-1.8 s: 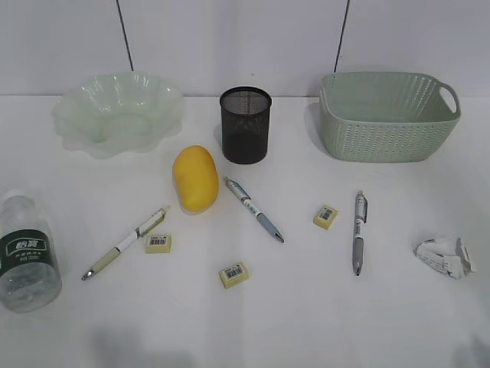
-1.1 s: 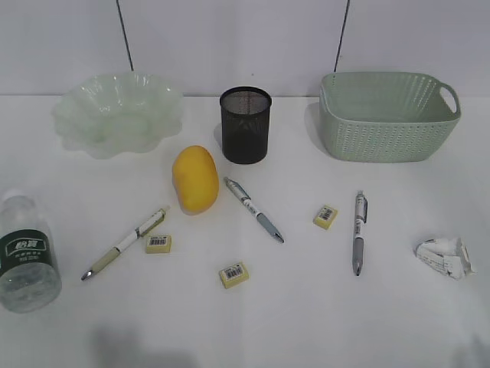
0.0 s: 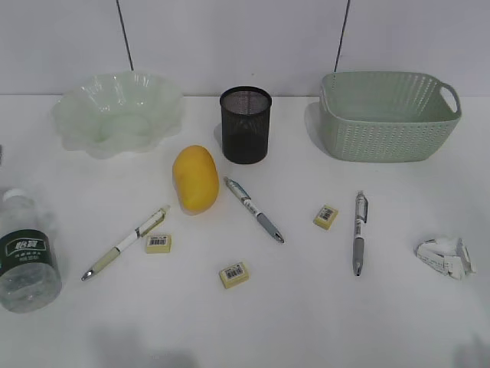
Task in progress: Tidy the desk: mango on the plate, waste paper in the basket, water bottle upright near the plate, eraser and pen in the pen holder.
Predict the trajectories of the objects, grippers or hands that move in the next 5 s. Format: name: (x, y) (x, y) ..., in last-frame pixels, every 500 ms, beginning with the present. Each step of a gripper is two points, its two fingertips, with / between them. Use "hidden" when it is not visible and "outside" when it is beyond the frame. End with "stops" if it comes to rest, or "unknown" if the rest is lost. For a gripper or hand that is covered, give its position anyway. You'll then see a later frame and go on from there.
yellow mango: (195, 179) (195, 179) (195, 179) (195, 179) (195, 179) (196, 177) (196, 175) (195, 172) (154, 126) (102, 75) (106, 89)
robot's left gripper: outside (92, 138)/(131, 144) (157, 169)/(193, 170) (180, 174)/(221, 170) (177, 201)/(218, 195) (178, 185)/(217, 179) (179, 181)/(214, 176) (179, 179)/(214, 175) (151, 137)/(189, 137) (74, 75)/(113, 70) (93, 94)/(127, 87)

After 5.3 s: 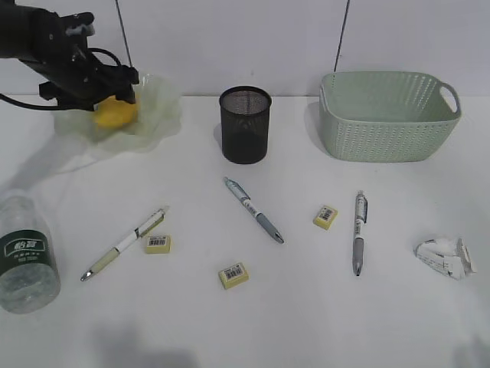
yellow mango: (118, 107) (129, 110) stops
crumpled waste paper: (445, 257) (445, 257) (445, 257) (445, 257) (445, 257) (445, 257) (445, 257) (445, 257) (445, 257) (445, 256) (444, 245)
robot's left gripper: (95, 104)/(132, 98) (83, 101)/(122, 96) (12, 94)/(55, 98) outside/(17, 86) outside outside outside stops
robot's right gripper: outside outside outside outside outside outside outside outside (468, 237)/outside (446, 259)/outside (458, 254)/(464, 254)

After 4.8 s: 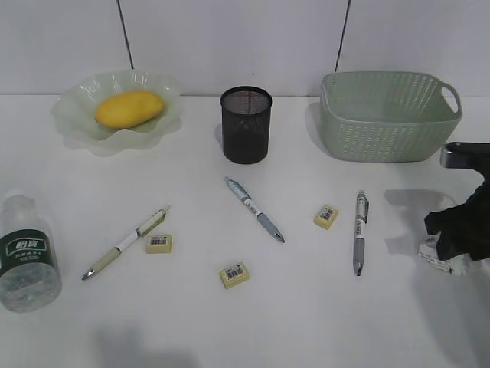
crumpled waste paper: (445, 255) (441, 228) (433, 140) (426, 56) hidden hidden hidden hidden hidden hidden hidden
robot's right gripper: (446, 254)/(477, 254) (471, 231)/(472, 231) outside (444, 61)/(445, 61) (397, 78)/(434, 82) (421, 64)/(464, 66) (479, 80)/outside outside outside stops

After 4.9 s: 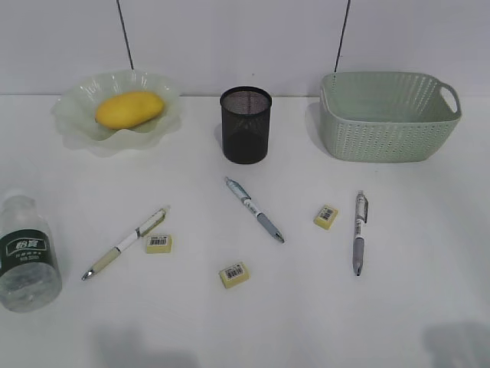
water bottle with green label: (26, 254) (26, 254) (26, 254) (26, 254) (26, 254) (26, 254) (30, 252) (34, 250) (27, 226) (20, 178) (53, 137)
robot's left gripper: outside outside outside outside/(16, 186) outside/(31, 200) outside/(47, 211) (4, 242)/(54, 226) (13, 237)/(53, 224) (2, 234)/(43, 222) outside/(19, 128) (24, 120)/(62, 116)

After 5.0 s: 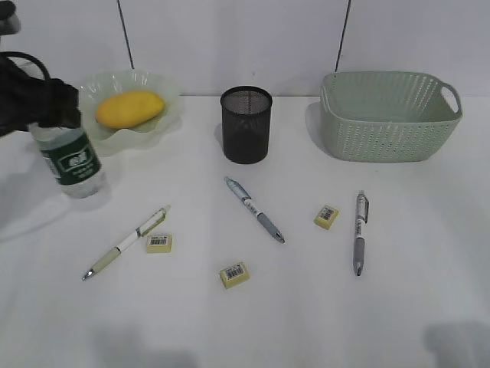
water bottle with green label: (60, 138) (59, 149) (54, 156) stops
robot's left gripper: (32, 120)/(70, 117) (48, 127)/(83, 129) (28, 147)/(63, 149) (30, 145)/(69, 148) (25, 141)/(68, 144) (1, 148)/(53, 152) outside/(4, 197) outside outside outside outside

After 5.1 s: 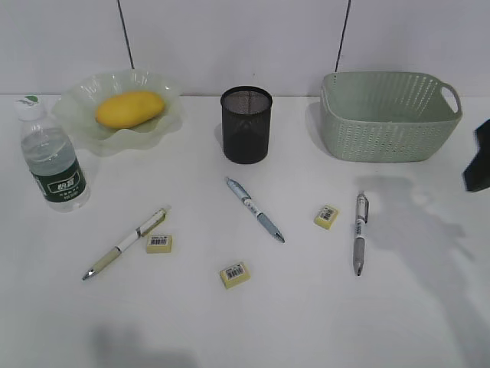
grey and white pen: (360, 232) (360, 232) (360, 232) (360, 232) (360, 232) (350, 215) (321, 169) (292, 123) (282, 47) (260, 37) (249, 67)
robot's right gripper: (477, 179)/outside (406, 207)/(453, 212) (370, 215)/(411, 222) (358, 211)/(383, 215) (356, 232)/(374, 236) (356, 224)/(364, 227) (360, 212)/(369, 214) (294, 132)/(301, 134) (280, 10)/(288, 11) (257, 33)/(264, 32) (249, 66)/(256, 65)

